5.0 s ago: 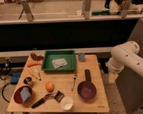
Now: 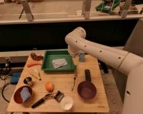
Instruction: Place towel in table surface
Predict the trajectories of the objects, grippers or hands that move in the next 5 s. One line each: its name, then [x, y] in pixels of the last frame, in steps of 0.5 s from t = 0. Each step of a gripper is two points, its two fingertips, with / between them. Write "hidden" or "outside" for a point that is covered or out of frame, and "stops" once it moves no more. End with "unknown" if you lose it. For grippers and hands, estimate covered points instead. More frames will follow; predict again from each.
robot's right gripper: [75, 66]/[68, 53] [73, 65]/[66, 53] [72, 65]/[65, 53] [70, 64]/[63, 53] [69, 63]/[61, 53] [68, 64]/[60, 54] [67, 65]/[59, 55] [66, 66]/[58, 57] [66, 67]/[57, 58] [65, 68]/[57, 60] [65, 69]/[57, 61]

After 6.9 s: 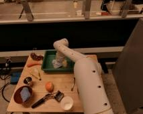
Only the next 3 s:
light gray towel: [58, 63] [59, 64] [60, 64] [59, 64] [61, 69] [63, 76] [65, 83]
robot's right gripper: [64, 69]/[56, 61] [62, 67]/[58, 64] [60, 65]/[60, 65] [60, 64]/[59, 64] [61, 66]/[60, 66] [62, 73]/[61, 73] [68, 82]/[60, 82]

